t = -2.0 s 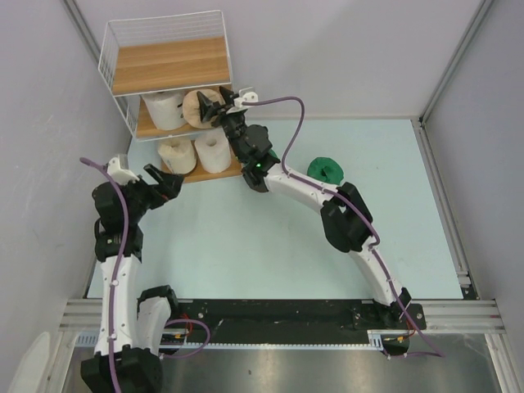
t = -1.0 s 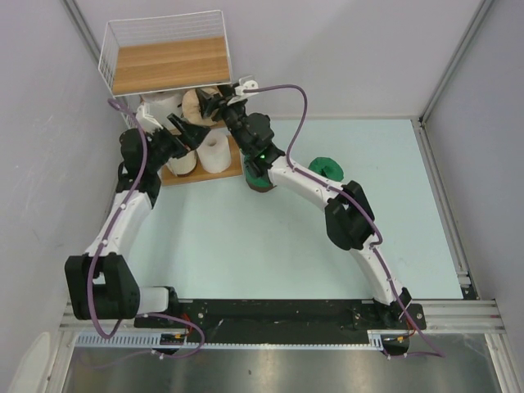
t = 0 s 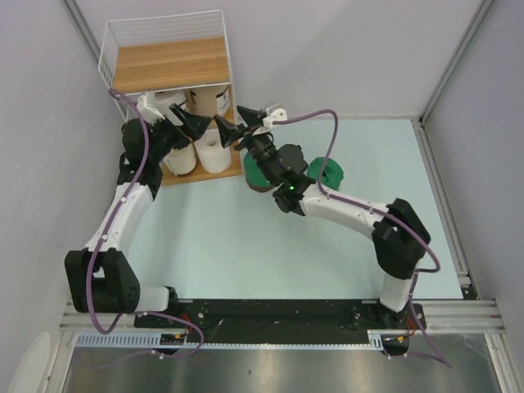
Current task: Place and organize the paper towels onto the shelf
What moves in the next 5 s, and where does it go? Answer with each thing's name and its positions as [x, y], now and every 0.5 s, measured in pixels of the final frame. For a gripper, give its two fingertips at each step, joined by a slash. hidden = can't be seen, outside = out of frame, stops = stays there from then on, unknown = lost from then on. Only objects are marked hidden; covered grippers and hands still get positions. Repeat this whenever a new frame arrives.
white wire shelf with wooden boards: [171, 98] [171, 98] [171, 98] [171, 98] [171, 98] [173, 99] [184, 102] [194, 106] [227, 113] [267, 119] [276, 126]
tan wrapped paper roll: [210, 98] [211, 98] [211, 98] [211, 98] [211, 98] [212, 98] [221, 99] [229, 99] [258, 106] [296, 120] [308, 133]
white wrapped paper roll with black print: [166, 109] [166, 109] [166, 109] [166, 109] [166, 109] [168, 110] [182, 115] [196, 120] [225, 127] [254, 130] [260, 136]
cream wrapped paper roll: [177, 156] [177, 156] [177, 156] [177, 156] [177, 156] [178, 156] [189, 163] [200, 170] [225, 177] [248, 179] [253, 184]
plain white paper roll: [213, 152] [213, 152] [213, 152] [213, 152] [213, 152] [214, 152] [223, 153] [231, 154] [255, 162] [285, 174] [292, 186]
green wrapped roll with white label: [261, 169] [261, 169] [261, 169] [261, 169] [261, 169] [262, 169] [265, 169] [268, 170] [283, 184] [298, 207] [299, 226]
green wrapped roll with orange label: [324, 180] [324, 180] [324, 180] [324, 180] [324, 180] [324, 180] [324, 180] [324, 180] [329, 184] [340, 194] [344, 197]
robot's left gripper: [193, 127]/[210, 118] [182, 144]/[202, 140] [182, 188]/[204, 185] [182, 192]/[204, 188] [182, 195]/[205, 191] [183, 193]/[205, 188] [184, 194]/[206, 189] [183, 196]/[206, 192] [183, 198]/[206, 194] [183, 202]/[205, 198] [184, 207]/[206, 203]
robot's right gripper: [217, 113]/[238, 105] [286, 111]/[313, 110] [338, 152]/[364, 160] [311, 164]/[334, 169] [255, 159]/[275, 156] [230, 141]/[241, 134] [234, 131]/[234, 131] [251, 125]/[251, 125] [296, 123]/[296, 123] [327, 150]/[327, 150] [318, 179]/[318, 179]

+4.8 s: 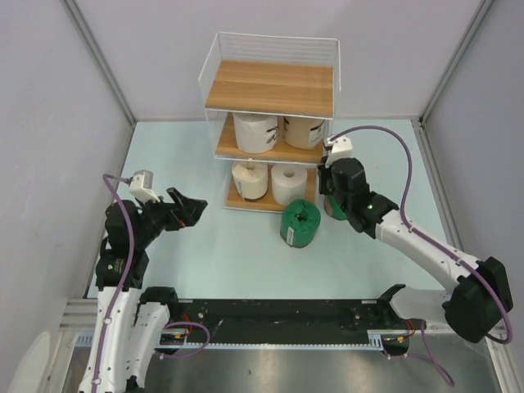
white wire shelf with wooden boards: [271, 122] [283, 132] [285, 133] [288, 135] stops
tan wrapped paper roll: [304, 130] [313, 137] [314, 139] stops
white wrapped paper roll with black print: [255, 131] [265, 144] [268, 149] [271, 153] stops
cream wrapped paper roll: [250, 179] [257, 190] [259, 192] [261, 195] stops
plain white paper roll: [289, 184] [297, 189] [299, 191] stops
green wrapped roll with orange label: [343, 197] [345, 197] [347, 197] [349, 197] [350, 196] [351, 195] [352, 194] [404, 130] [384, 47] [334, 50] [315, 71]
robot's left gripper: [183, 205]/[205, 201] [185, 211]/[207, 206] [187, 212]/[208, 208] [188, 212]/[209, 208] stops
robot's right gripper: [321, 171]/[321, 171] [335, 177]/[335, 177] [329, 183]/[350, 184] [368, 183]/[389, 193] [365, 191]/[379, 202] [356, 189]/[369, 198] [358, 190]/[362, 192] [422, 133]/[427, 138] [414, 24]/[421, 26] [334, 45]/[341, 44] [324, 71]/[332, 70]

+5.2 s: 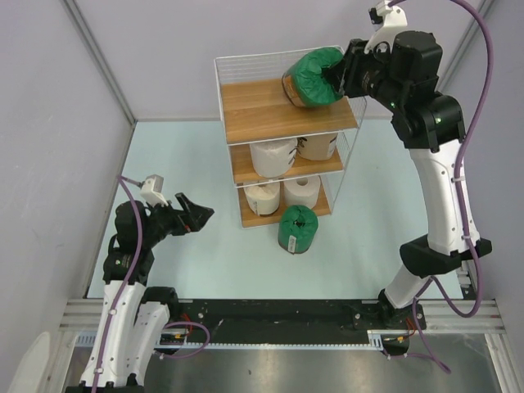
green wrapped roll with orange label: [314, 77] [322, 79] [327, 83] [324, 79] [322, 75] [316, 78] stops
robot's left gripper: [192, 213]/[212, 210] [192, 213]/[212, 209] [192, 213]/[212, 209] [192, 213]/[212, 209] [192, 213]/[212, 209] [192, 213]/[212, 209] [192, 213]/[212, 209] [196, 207]/[215, 212] [253, 232]/[274, 244] [263, 214]/[289, 219] [276, 214]/[300, 218]
robot's right gripper: [330, 71]/[338, 70] [337, 74]/[345, 73] [339, 78]/[352, 76] [332, 67]/[353, 66] [333, 60]/[350, 59] [326, 68]/[338, 64] [346, 56]/[358, 53] [378, 91]/[399, 88] [386, 123]/[414, 124] [388, 135]/[416, 138] [387, 140]/[415, 145]

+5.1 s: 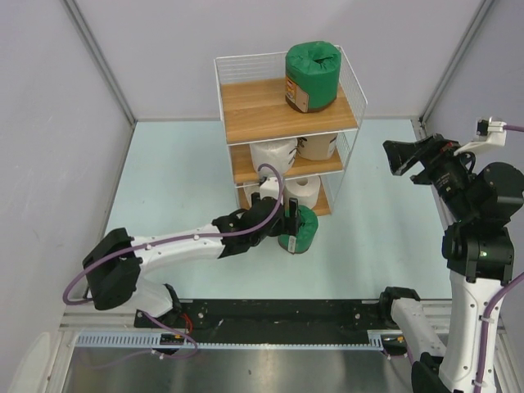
green wrapped roll with white label: [298, 229] [299, 231] [296, 218] [279, 121] [270, 79] [259, 84] [256, 83] [260, 76] stops
robot's left gripper: [276, 214]/[300, 218] [283, 218]/[302, 222] [286, 223]/[296, 226] [254, 104]/[266, 108] [244, 68]/[256, 69] [232, 75]/[244, 75] [215, 77]/[249, 76] [212, 77]/[244, 77] [169, 57]/[203, 54] [167, 54]/[198, 46] [170, 41]/[198, 32]
robot's right gripper: [387, 141]/[415, 145] [386, 145]/[413, 150] [388, 146]/[417, 151] [389, 145]/[417, 152] [389, 146]/[417, 152] [386, 149]/[414, 156] [385, 152]/[412, 158] [388, 150]/[416, 157] [408, 105]/[436, 117] [388, 40]/[416, 48] [352, 26]/[382, 25]

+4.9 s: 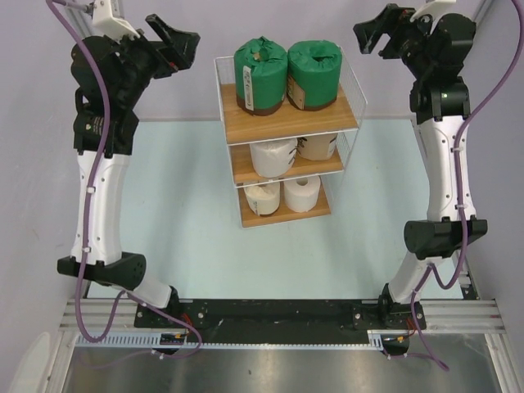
robot's left gripper: [167, 43]/[196, 34] [182, 40]/[210, 32] [197, 47]/[229, 47] [205, 46]/[239, 51] [206, 48]/[240, 53] [154, 50]/[192, 47] [165, 146]/[195, 141] [165, 152]/[196, 147] [166, 155]/[196, 150] [166, 157]/[196, 152] [165, 160]/[194, 155]
robot's right gripper: [356, 26]/[386, 26] [332, 41]/[362, 36] [322, 49]/[351, 42] [327, 53]/[356, 47] [340, 52]/[368, 49] [405, 41]/[428, 50] [387, 103]/[387, 103] [349, 108]/[349, 108] [327, 116]/[327, 116] [332, 118]/[332, 118] [380, 109]/[380, 109]

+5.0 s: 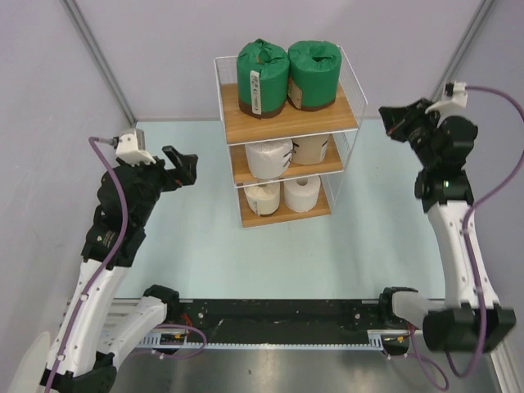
robot's left gripper: [165, 160]/[194, 155] [165, 162]/[195, 157] [164, 163]/[193, 158] [165, 164]/[194, 159] [166, 165]/[195, 161] [166, 167]/[195, 162] [167, 168]/[196, 164] [166, 169]/[195, 164] stops
robot's right gripper: [380, 109]/[380, 109] [321, 177]/[321, 177] [279, 179]/[279, 179] [278, 166]/[278, 166] [284, 156]/[284, 156] [285, 154]/[285, 154] [286, 153]/[286, 153] [283, 156]/[283, 156] [264, 166]/[264, 166] [262, 154]/[262, 154] [253, 168]/[253, 168]

